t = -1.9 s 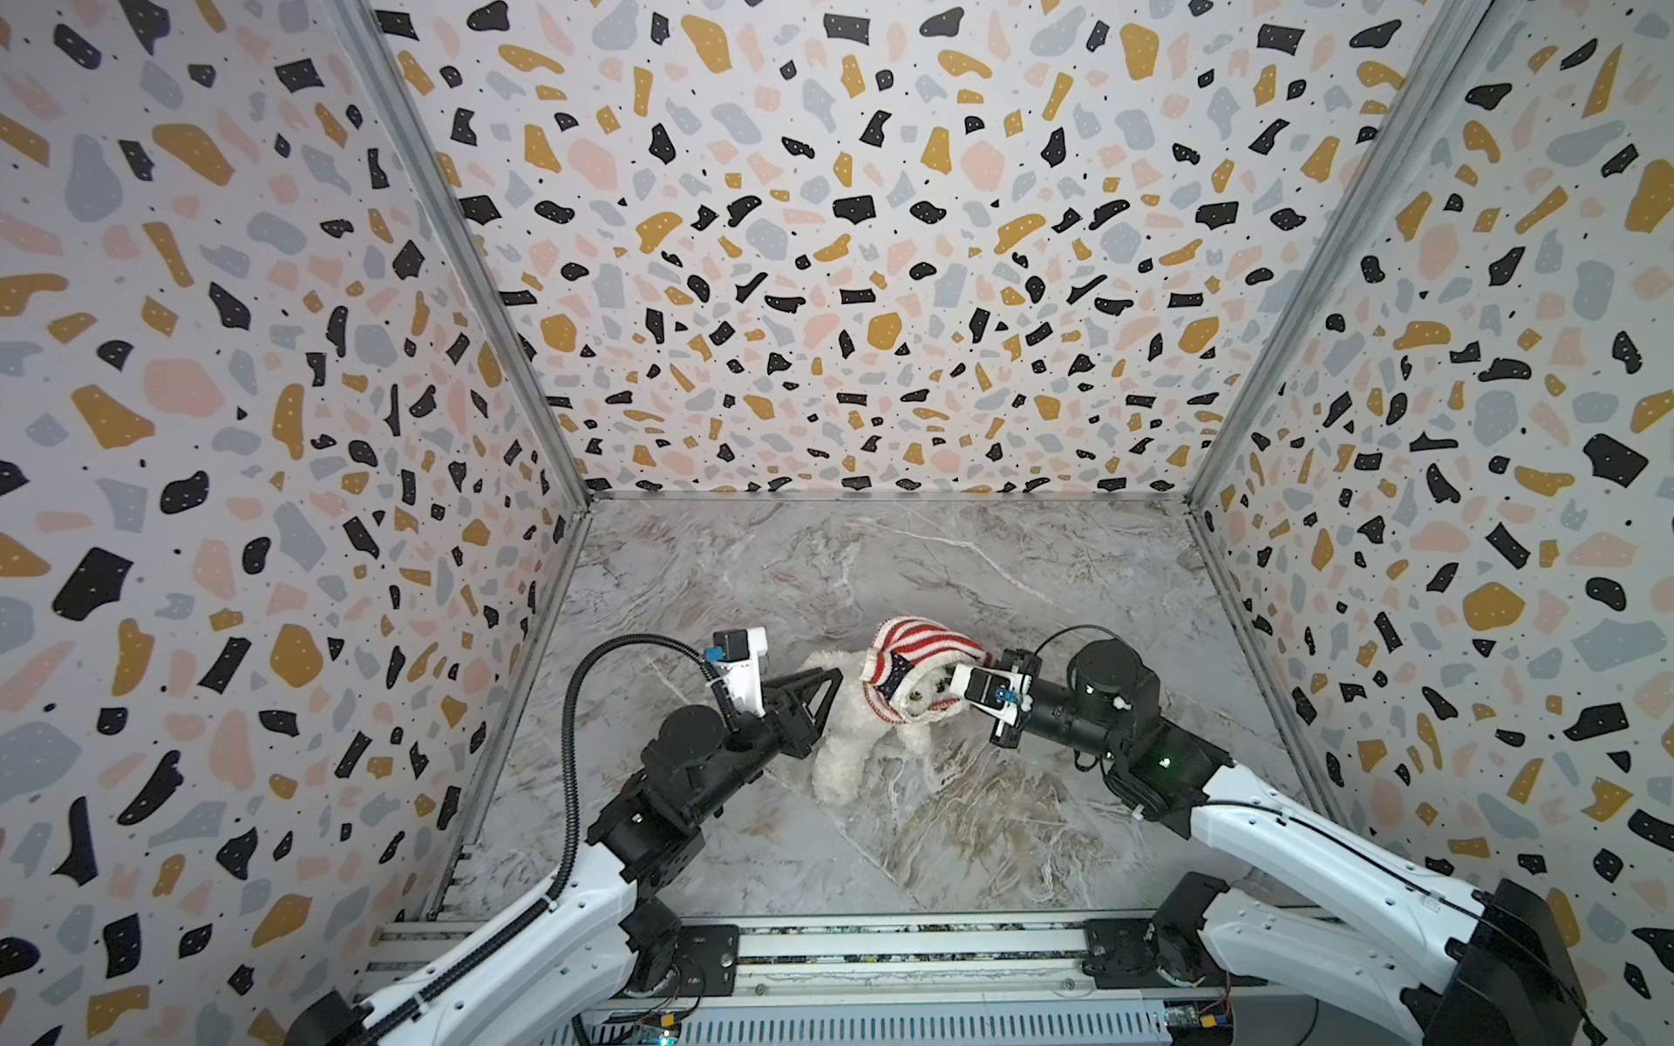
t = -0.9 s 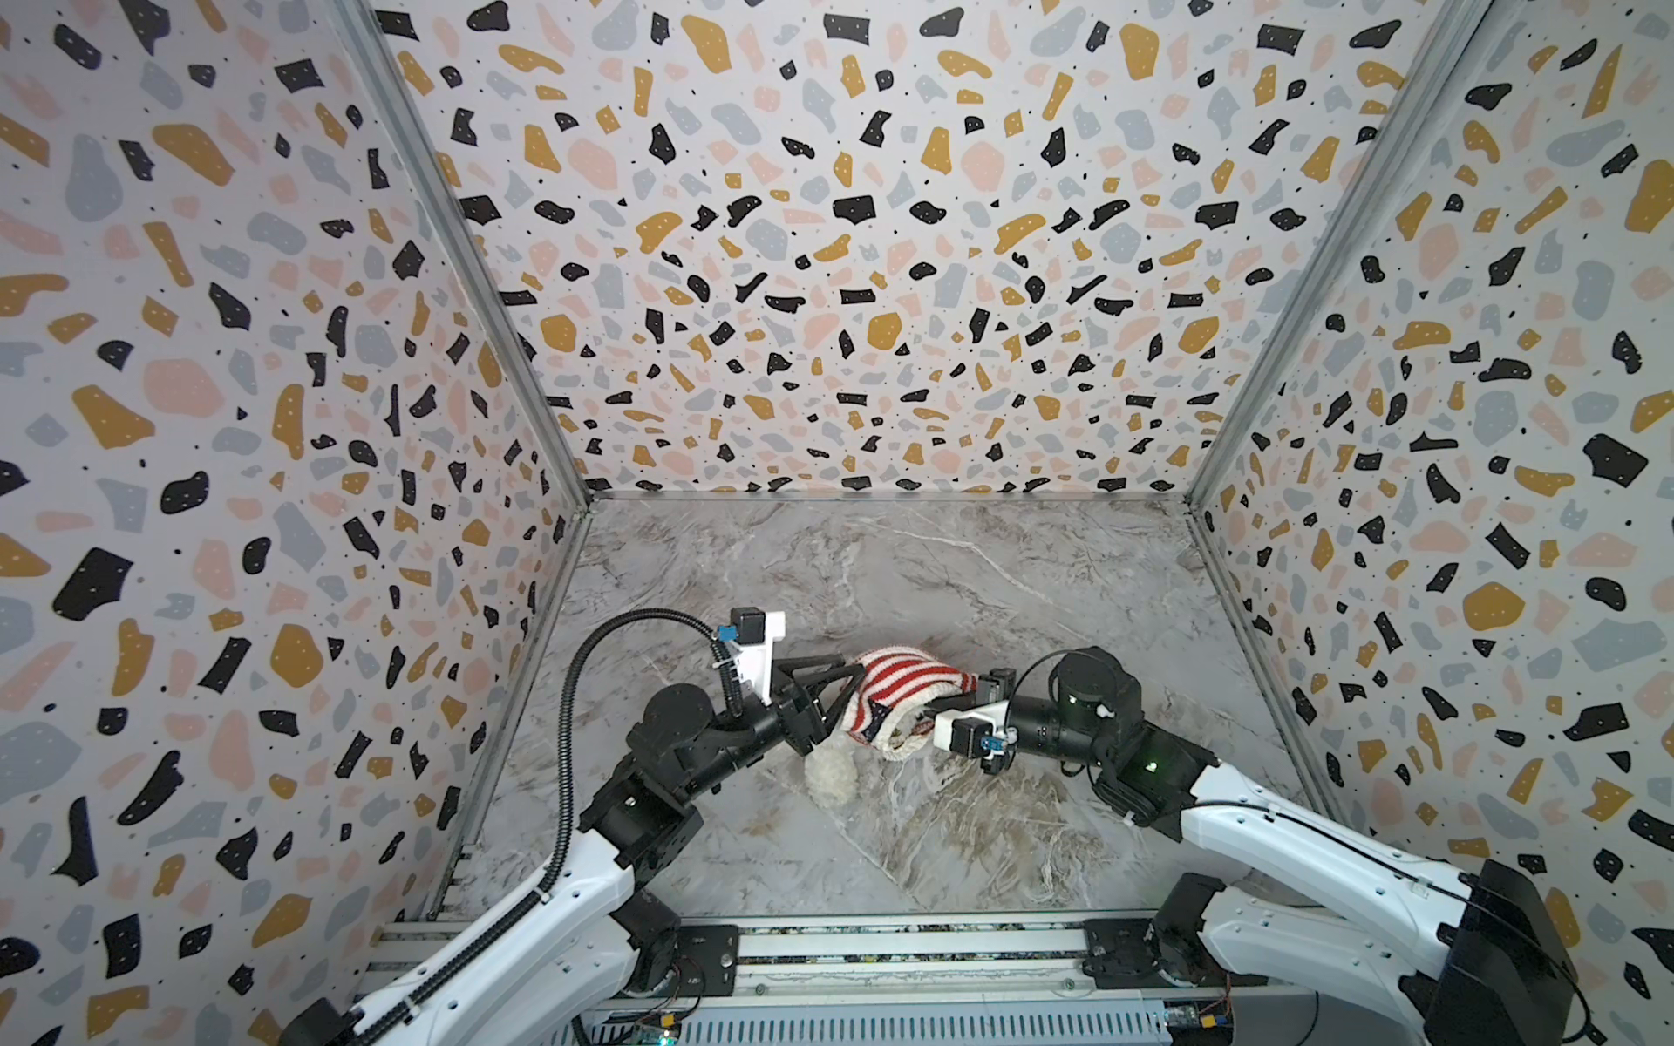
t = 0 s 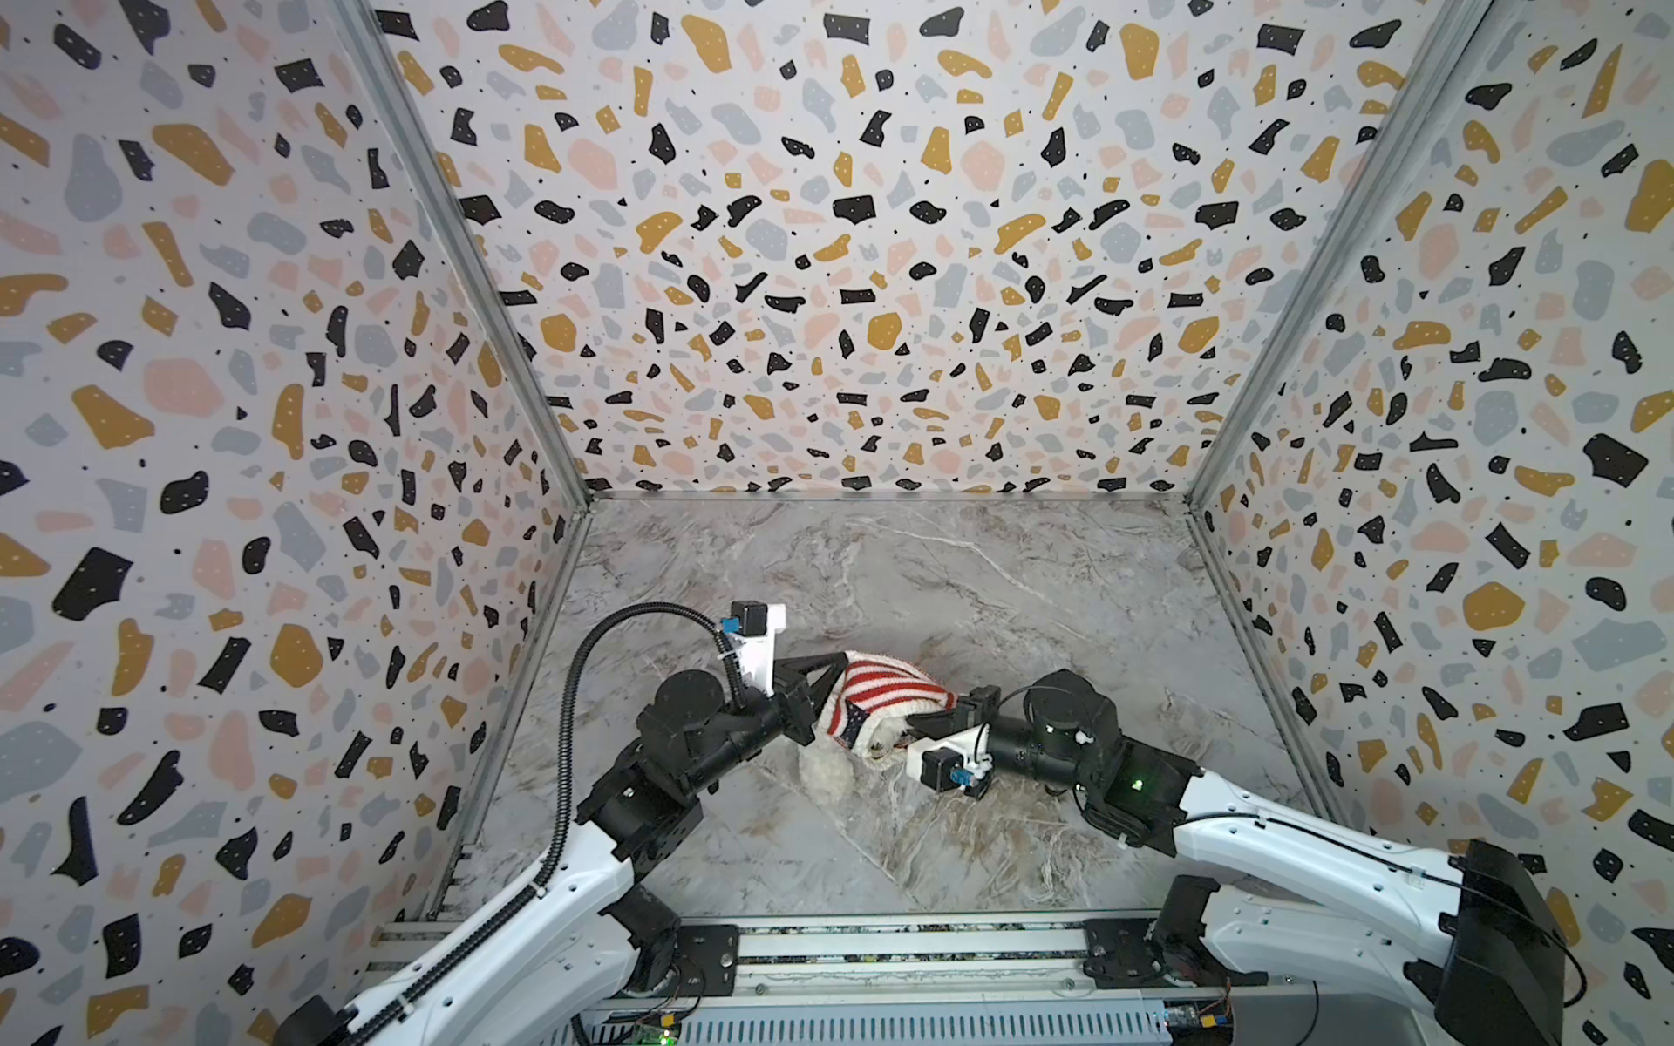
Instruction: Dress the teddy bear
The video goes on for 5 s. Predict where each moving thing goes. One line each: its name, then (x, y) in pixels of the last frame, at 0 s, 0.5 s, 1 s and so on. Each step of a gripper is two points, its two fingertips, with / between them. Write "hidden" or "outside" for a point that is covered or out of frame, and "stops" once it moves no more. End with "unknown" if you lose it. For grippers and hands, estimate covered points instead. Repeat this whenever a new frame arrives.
white teddy bear: (853, 730) (847, 740) (840, 748) (838, 752) (835, 761) (847, 757) (869, 741) stops
robot's left gripper: (841, 655)/(842, 656) (820, 657)/(821, 657) (814, 649)/(815, 649) (798, 662)/(798, 662) (792, 669)/(792, 669) (778, 656)/(799, 662) (850, 623)/(871, 639) (881, 624)/(903, 644) (889, 646)/(919, 675) (879, 646)/(916, 681) (878, 660)/(910, 694)
robot's right gripper: (901, 721)/(901, 719) (891, 732)/(891, 730) (883, 751)/(883, 750) (878, 772)/(878, 771) (893, 769)/(894, 767) (911, 728)/(911, 726) (928, 694)/(928, 692) (929, 681)/(929, 679) stops

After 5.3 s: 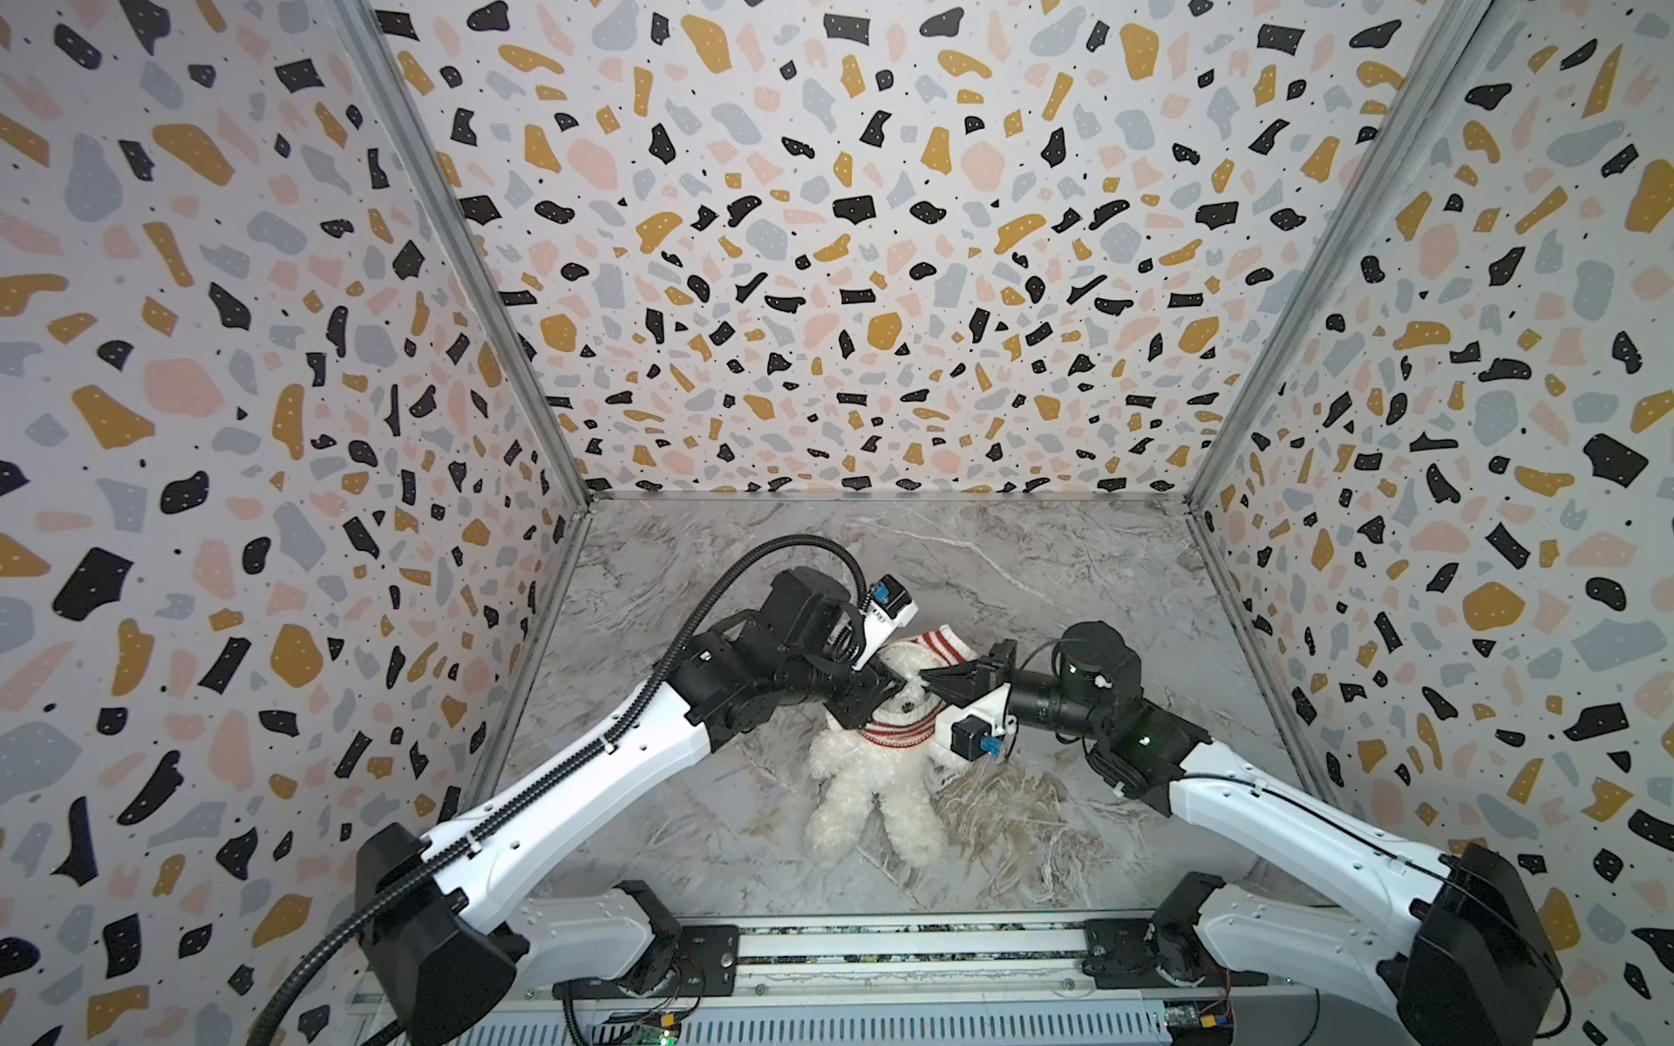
white teddy bear: (884, 748) (884, 739) (886, 705) (889, 664) (890, 688) (894, 693) (900, 700) (905, 708) stops
red and white striped sweater: (908, 685) (902, 674) (899, 643) (897, 609) (897, 631) (900, 635) (911, 640) (923, 644) (933, 656) (935, 668) (932, 669)
robot's left gripper: (885, 667)/(904, 687) (881, 667)/(884, 670) (851, 630)/(854, 632) (867, 630)/(870, 632) (863, 641)/(865, 643) (868, 644)/(871, 646) (873, 647)/(876, 650) (882, 655)/(884, 657) (919, 696)/(921, 699) (924, 698)/(926, 701) (912, 705)/(914, 708)
robot's right gripper: (920, 678)/(920, 676) (920, 690)/(924, 670) (978, 643)/(992, 621) (960, 621)/(967, 609) (959, 675)/(962, 669) (945, 672)/(949, 666) (937, 666)/(939, 661) (975, 641)/(975, 641) (991, 628)/(991, 628) (1002, 634)/(1002, 634) (989, 677)/(1004, 659)

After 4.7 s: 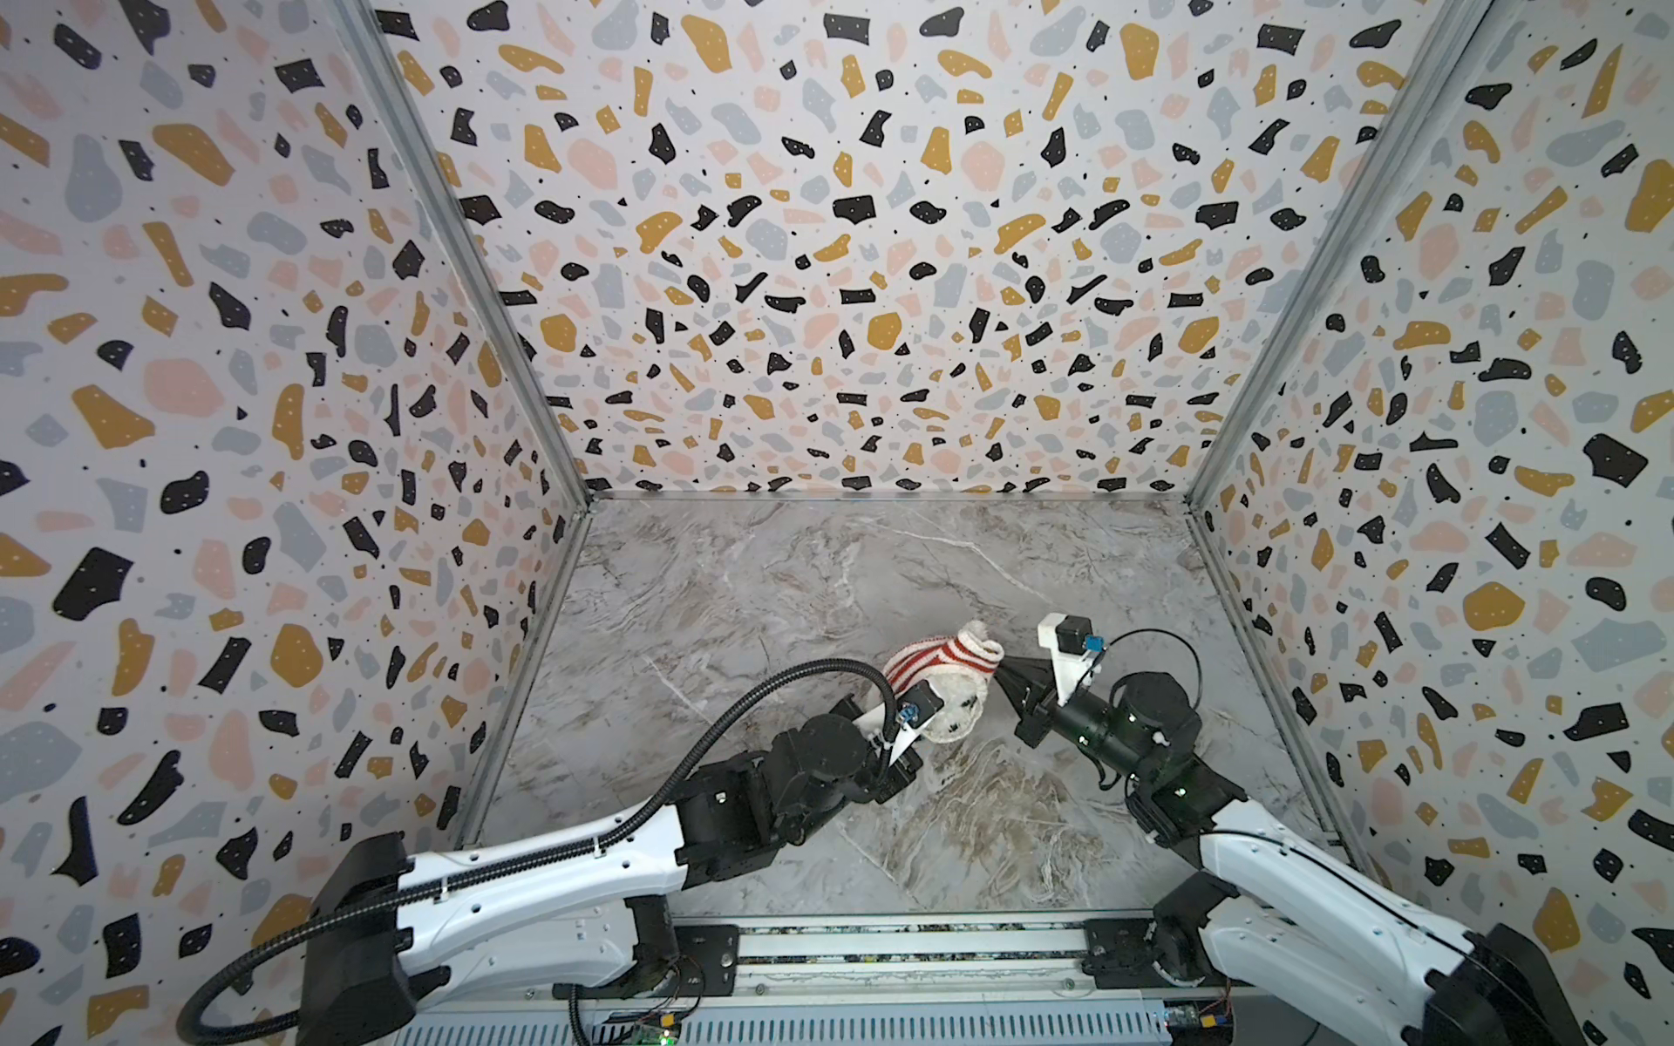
white teddy bear: (916, 711) (912, 708) (898, 712) (882, 737) (862, 755) (849, 758) stops
red and white striped sweater: (934, 672) (930, 666) (925, 674) (923, 721) (904, 755) (889, 767) (887, 764) stops
robot's left gripper: (921, 702)/(924, 704) (904, 696)/(906, 698) (913, 686)/(915, 689) (914, 754)/(916, 757) (899, 780)/(902, 783) (884, 786)/(886, 789) (877, 781)/(880, 784) (868, 765)/(871, 768) (880, 775)/(882, 778) (882, 772)/(884, 775) (868, 770)/(871, 772)
robot's right gripper: (989, 660)/(990, 660) (998, 672)/(1016, 650) (988, 638)/(1007, 615) (960, 691)/(971, 667) (925, 737)/(932, 710) (907, 764)/(912, 738) (913, 738)/(913, 738) (923, 711)/(923, 710) stops

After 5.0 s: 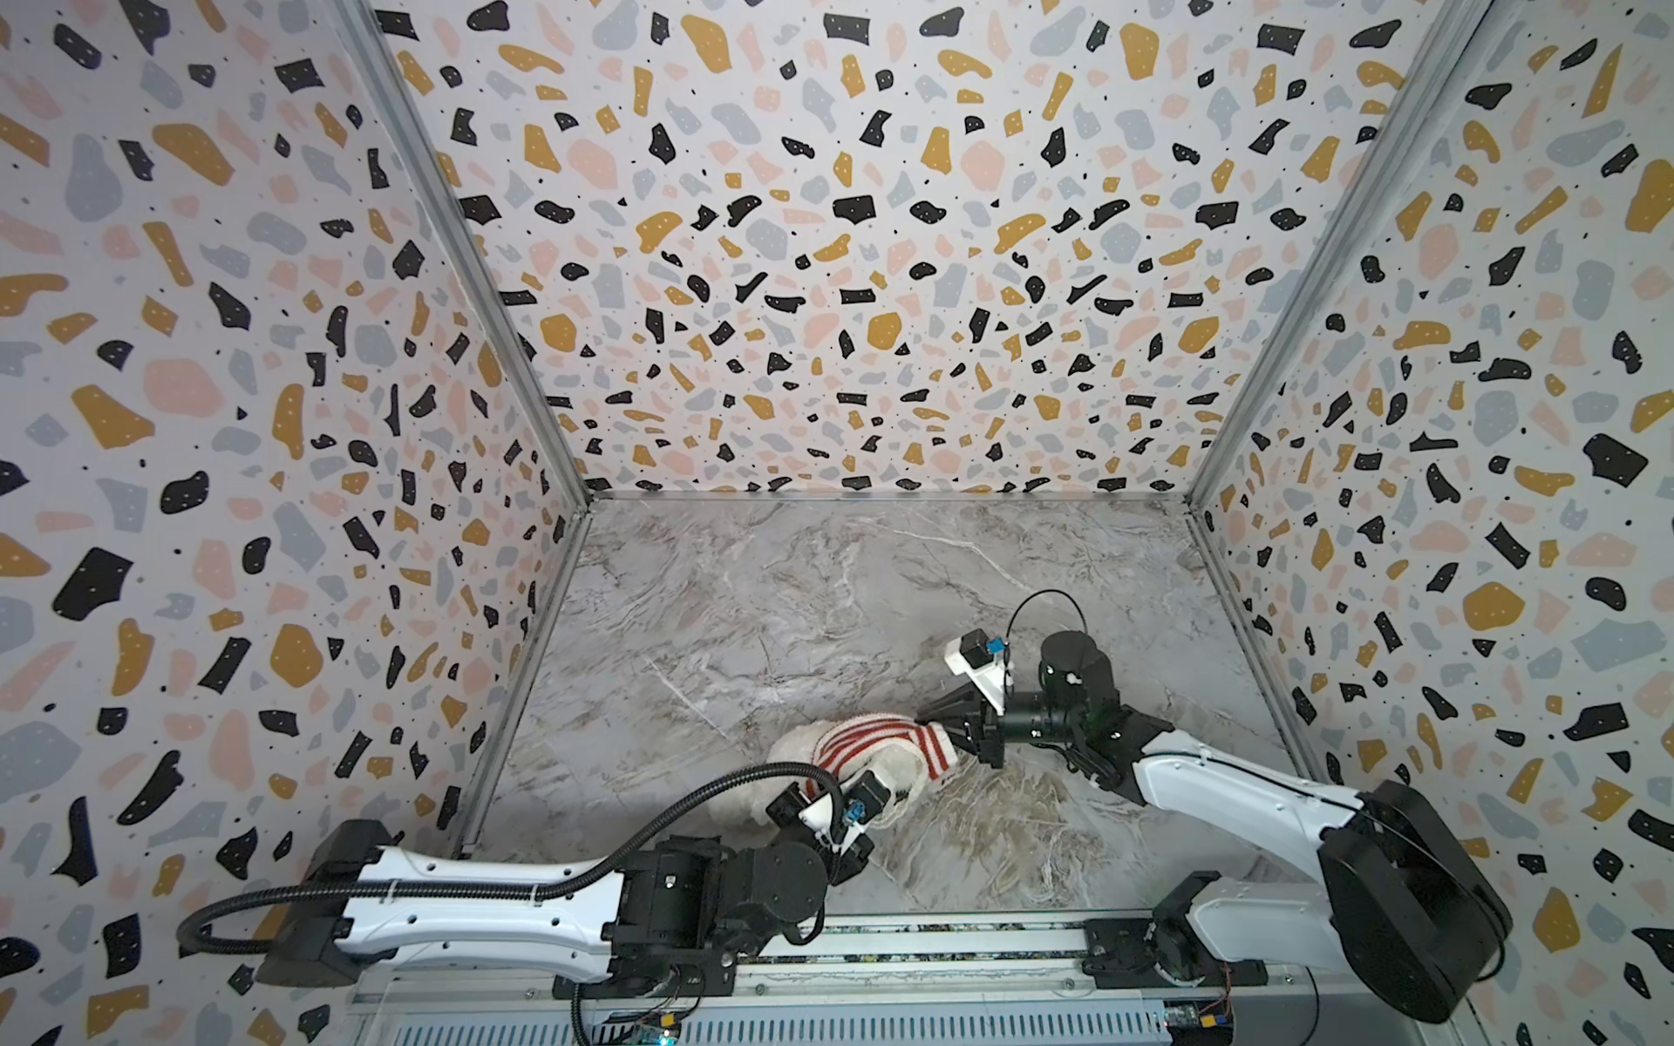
white teddy bear: (847, 766) (844, 738) (864, 719) (875, 741) stops
red and white striped sweater: (884, 751) (870, 679) (878, 645) (893, 669) (897, 672) (898, 680) stops
robot's left gripper: (868, 768)/(870, 771) (825, 684)/(827, 685) (839, 666)/(841, 667) (866, 689)/(869, 691) (875, 697)/(877, 699) stops
robot's right gripper: (919, 720)/(921, 713) (955, 721)/(966, 694) (941, 710)/(956, 674) (933, 688)/(944, 669) (948, 664)/(948, 664) (947, 674)/(947, 674) (948, 694)/(958, 678) (931, 718)/(947, 680) (900, 706)/(908, 682) (897, 703)/(907, 675) (894, 684)/(894, 684)

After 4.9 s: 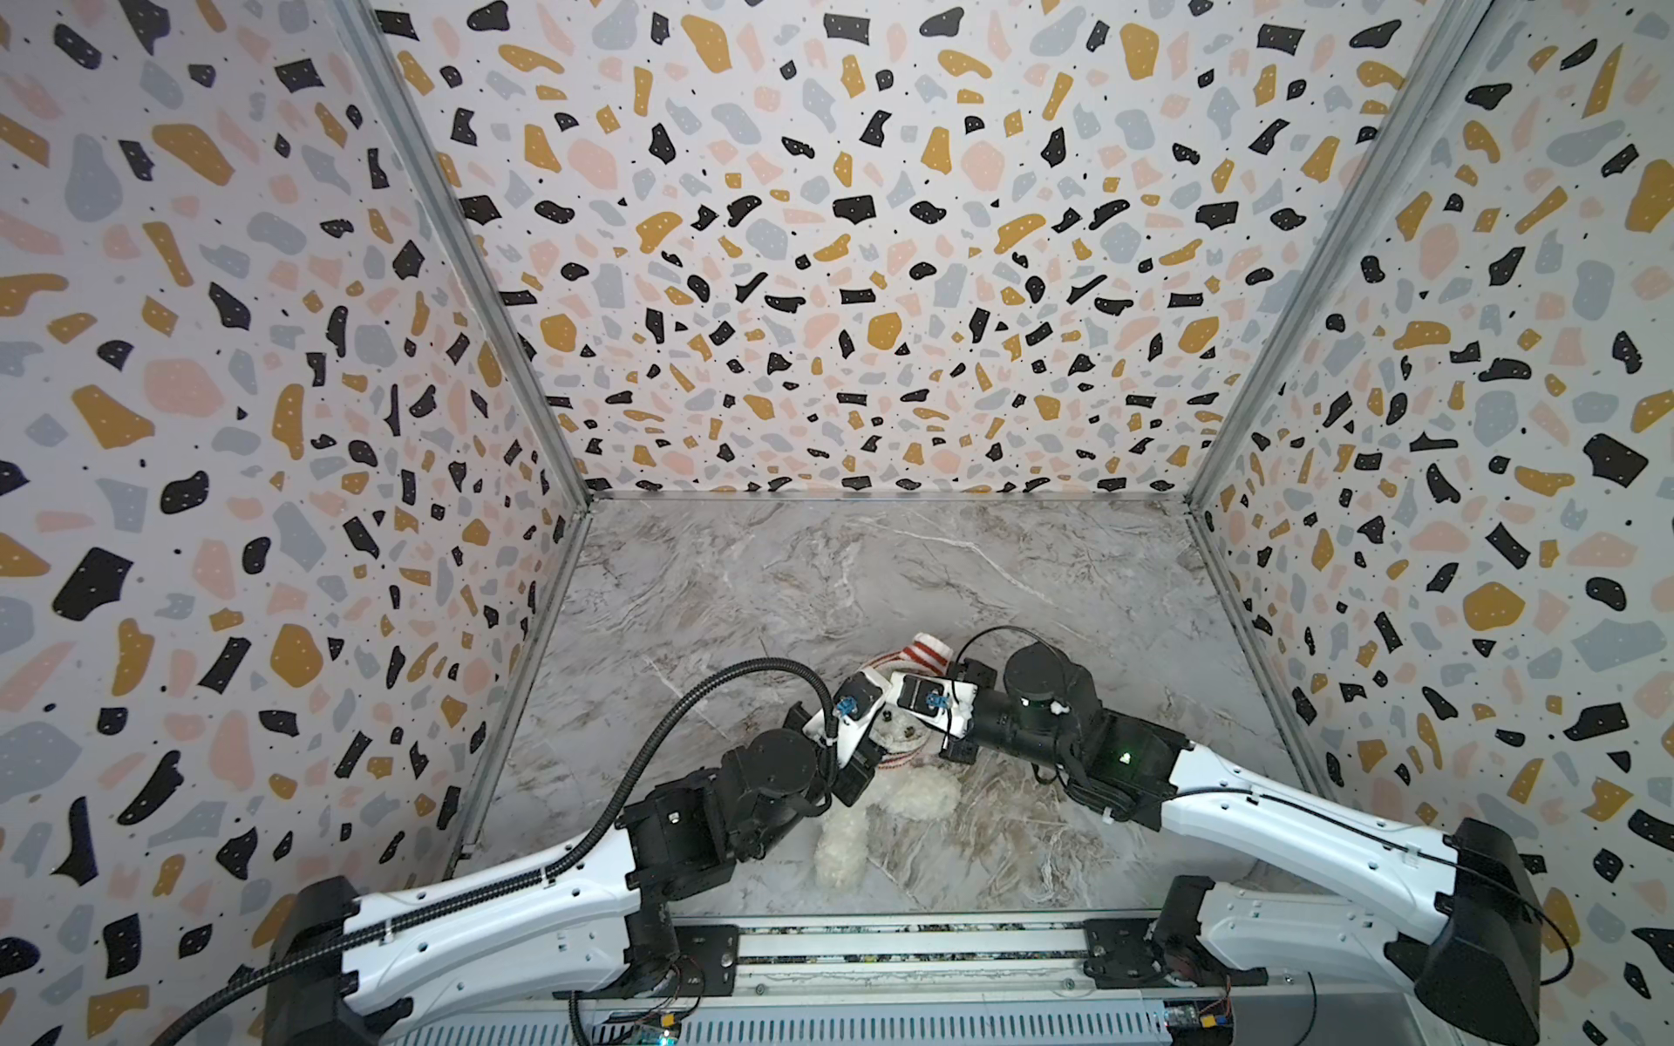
white teddy bear: (884, 751) (894, 732) (900, 715) (887, 722) (902, 751) (905, 751) (908, 751) (902, 764) (901, 761) (896, 751) (900, 743)
red and white striped sweater: (905, 693) (917, 671) (917, 652) (896, 665) (902, 693) (905, 696) (908, 693) (900, 712) (900, 712) (901, 704) (908, 695)
robot's left gripper: (882, 702)/(884, 704) (874, 693)/(894, 712) (803, 610)/(842, 618) (841, 647)/(868, 644) (858, 677)/(872, 676) (864, 691)/(870, 690) (857, 682)/(857, 682) (856, 688)/(857, 688) (868, 691)/(868, 691) (814, 650)/(847, 664) (856, 647)/(903, 695)
robot's right gripper: (895, 687)/(897, 680) (907, 669)/(907, 668) (935, 641)/(935, 640) (921, 667)/(921, 665) (921, 681)/(921, 680) (926, 680)/(926, 679) (929, 685)/(929, 684) (915, 717)/(915, 716) (914, 715)/(914, 714) (933, 681)/(933, 680) (941, 672)/(941, 671)

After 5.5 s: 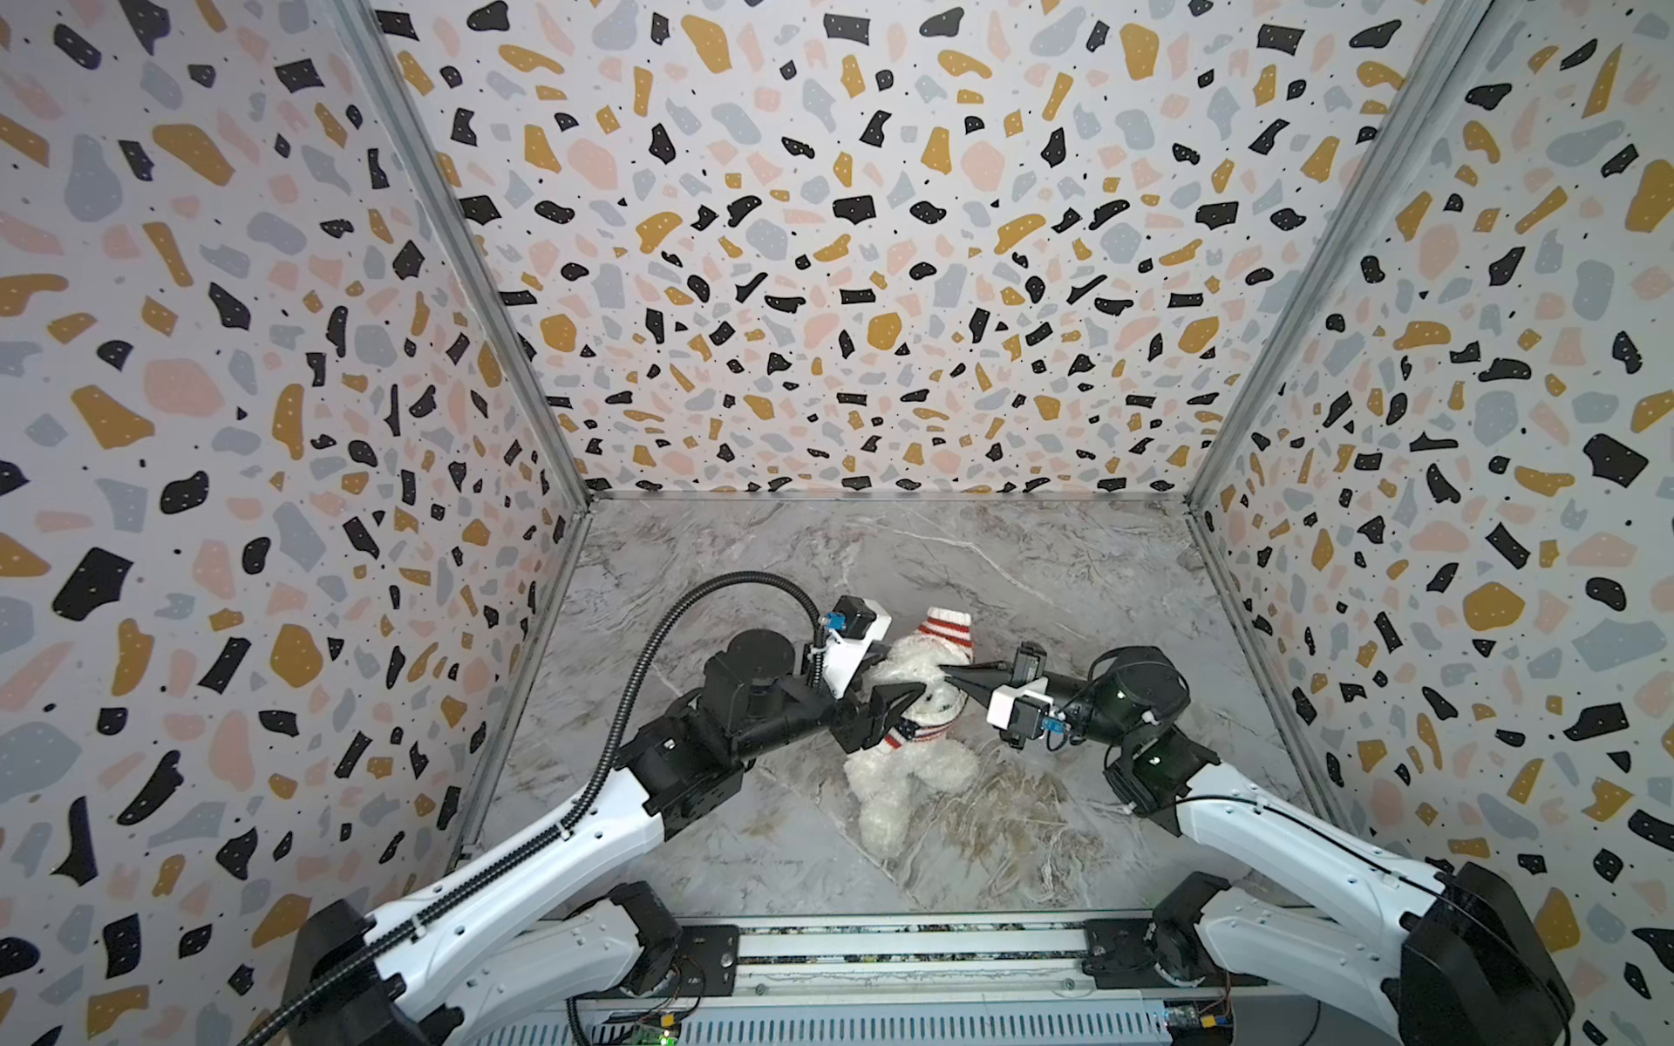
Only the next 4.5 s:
red and white striped sweater: (916, 685) (913, 683) (913, 678) (913, 677) (909, 684) (902, 705) stops
robot's left gripper: (892, 653)/(923, 688) (905, 663)/(906, 665) (902, 662)/(903, 664) (905, 667)/(907, 670) (895, 666)/(898, 668) (879, 668)/(881, 670) (863, 658)/(866, 659) (873, 656)/(875, 657) (886, 657)/(888, 659) (862, 634)/(864, 635)
robot's right gripper: (940, 673)/(940, 673) (938, 678)/(941, 665) (964, 595)/(978, 565) (951, 620)/(958, 604) (960, 609)/(960, 609) (962, 631)/(962, 631) (944, 659)/(944, 658) (945, 707)/(960, 678) (930, 705)/(930, 705) (925, 708)/(926, 707)

